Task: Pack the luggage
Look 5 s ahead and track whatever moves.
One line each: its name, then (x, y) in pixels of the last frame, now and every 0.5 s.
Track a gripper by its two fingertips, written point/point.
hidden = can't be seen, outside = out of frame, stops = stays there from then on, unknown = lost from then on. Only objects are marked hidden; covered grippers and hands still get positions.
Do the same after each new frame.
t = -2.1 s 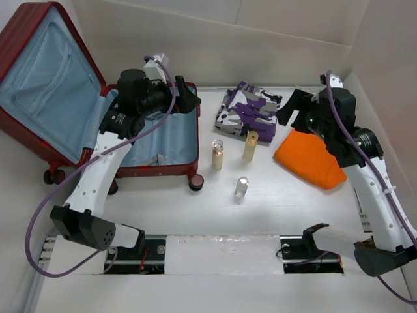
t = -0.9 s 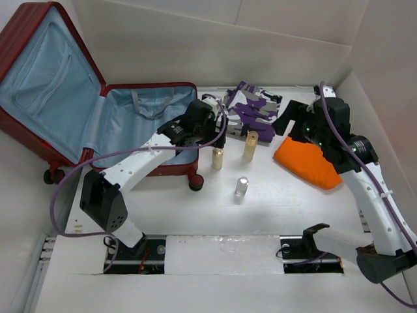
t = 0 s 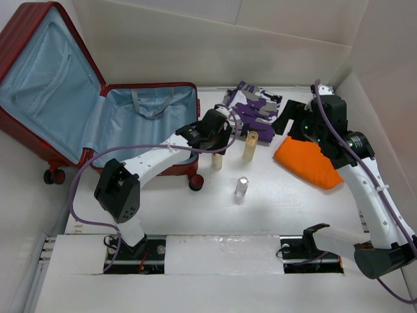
cream pump bottle: (217, 155) (213, 127) (201, 109) (158, 127) (149, 137) (152, 131) (155, 130) hidden (154, 132) stops
robot's left gripper: (213, 144)/(224, 148) (215, 139)/(223, 142) (190, 92)/(200, 93) (153, 116)/(162, 114) (144, 122)/(153, 121) (142, 120)/(152, 117) (152, 116)/(168, 112) (228, 120)/(249, 127) (241, 135)/(260, 144) (244, 134)/(261, 141) (249, 133)/(257, 137)
robot's right gripper: (274, 124)/(294, 128) (274, 123)/(294, 128) (273, 124)/(292, 128) (272, 125)/(292, 128) (269, 130)/(288, 133) (269, 130)/(288, 133) (271, 127)/(290, 130) (288, 118)/(310, 127) stops

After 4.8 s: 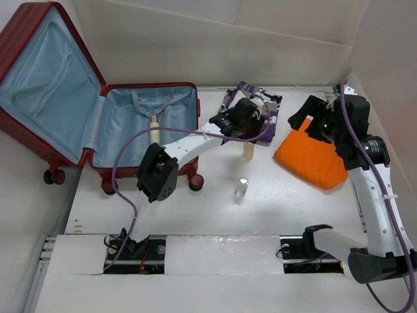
yellow bottle with gold cap: (249, 145) (245, 147) (232, 125) (168, 96) (123, 121) (117, 128) (121, 129) stops
robot's left gripper: (250, 134)/(258, 137) (246, 136)/(254, 139) (236, 117)/(245, 119) (162, 85)/(171, 83) (107, 114)/(116, 110) (110, 122)/(118, 119) (114, 124)/(129, 119) (139, 107)/(156, 102) (233, 154)/(250, 164) (240, 173)/(256, 185) (237, 180)/(248, 188)
robot's right gripper: (291, 119)/(312, 128) (291, 119)/(312, 127) (290, 119)/(311, 128) (285, 124)/(305, 131) (274, 136)/(293, 142) (271, 136)/(290, 141) (270, 133)/(290, 139) (273, 131)/(293, 137) (289, 130)/(308, 139) (292, 132)/(311, 141) (291, 133)/(311, 142)

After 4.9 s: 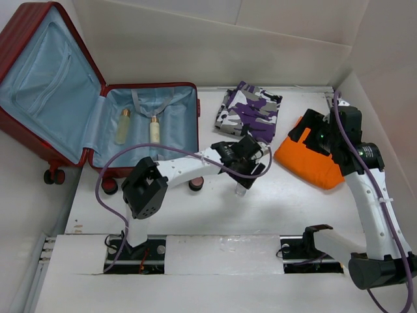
small clear bottle: (242, 187) (239, 185) (203, 151) (180, 133) (183, 138) (183, 134) (183, 130) stops
folded orange garment: (314, 154) (314, 154) (314, 154) (314, 154) (314, 154) (314, 154) (314, 154) (315, 154) (317, 154) (305, 161) (284, 164)
robot's left gripper: (239, 178)/(250, 186) (237, 181)/(244, 187) (210, 117)/(219, 119) (176, 135)/(185, 136) (179, 135)/(188, 135) (173, 133)/(191, 133) (173, 103)/(193, 100) (263, 144)/(281, 145) (275, 164)/(290, 160) (284, 163)/(286, 162) (247, 158)/(249, 158)
robot's right gripper: (291, 133)/(310, 142) (291, 133)/(310, 142) (289, 134)/(308, 142) (286, 135)/(306, 143) (285, 135)/(304, 143) (285, 135)/(304, 143) (285, 135)/(304, 143) (298, 116)/(317, 128) (301, 111)/(317, 123) (293, 127)/(309, 134) (280, 141)/(297, 148)

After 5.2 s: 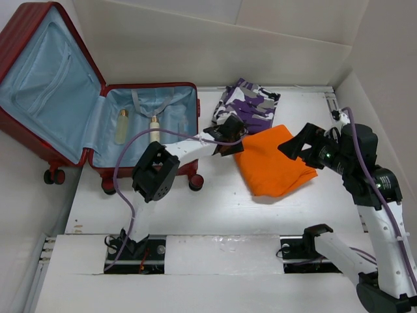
folded orange garment: (274, 162) (274, 162) (274, 161) (277, 156) (262, 133) (192, 83) (173, 108) (158, 123) (155, 127) (152, 130) (152, 131)
robot's left gripper: (232, 152)/(241, 150) (235, 175)/(253, 170) (252, 177)/(261, 171) (256, 170)/(257, 169) (266, 98)/(268, 98) (154, 100)/(155, 99) (144, 101)/(145, 100) (125, 138)/(127, 137) (129, 101)/(151, 89) (246, 136)/(265, 128) (239, 141)/(250, 126)
robot's right gripper: (279, 146)/(297, 152) (278, 153)/(296, 158) (278, 154)/(297, 158) (280, 154)/(298, 159) (292, 141)/(310, 145) (288, 141)/(306, 144) (286, 141)/(303, 144) (284, 143)/(302, 145) (281, 146)/(300, 150) (285, 147)/(304, 152) (288, 150)/(309, 156)

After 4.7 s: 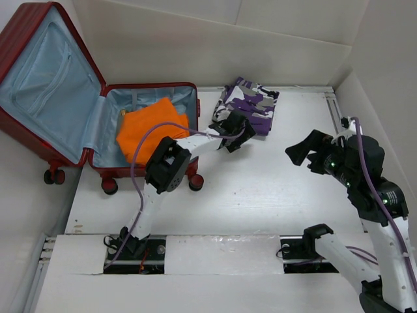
purple camouflage garment: (246, 108) (246, 108) (246, 108) (214, 112) (182, 117) (149, 121) (146, 124) stops
robot's left gripper: (240, 146)/(255, 135) (241, 139)/(248, 122) (243, 129)/(245, 122) (240, 118)/(241, 117) (180, 76)/(182, 75) (128, 127)/(129, 126) (103, 109)/(121, 92) (39, 135)/(53, 109) (17, 147)/(27, 124) (13, 124)/(21, 109) (22, 116)/(23, 114)
robot's right gripper: (287, 148)/(307, 154) (288, 150)/(308, 156) (288, 152)/(308, 157) (288, 151)/(308, 156) (281, 147)/(299, 151) (275, 147)/(292, 149) (271, 151)/(288, 152) (256, 168)/(267, 164) (250, 178)/(261, 171) stops

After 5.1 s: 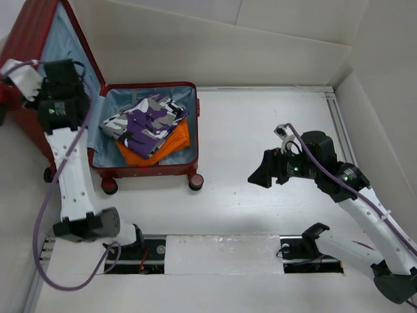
red hard-shell suitcase: (95, 107) (133, 107) (136, 112) (139, 117) (141, 122) (141, 122) (145, 122) (186, 128) (199, 135) (207, 139) (207, 140)
robot's left gripper: (43, 112)/(44, 110) (147, 134)/(168, 126) (190, 153)/(203, 156) (96, 90)/(112, 66) (56, 102)/(64, 75) (75, 108)/(83, 85) (92, 110)/(99, 89) (152, 78)/(167, 64) (193, 79)/(212, 71) (121, 120)/(136, 105) (158, 182)/(162, 178)
robot's right gripper: (248, 179)/(261, 173) (240, 164)/(255, 161) (223, 123)/(241, 123) (200, 122)/(216, 124) (209, 115)/(217, 121) (207, 100)/(209, 106) (198, 94)/(201, 103) (237, 121)/(241, 128) (271, 145)/(284, 154) (287, 86)/(299, 96) (260, 102)/(270, 111)

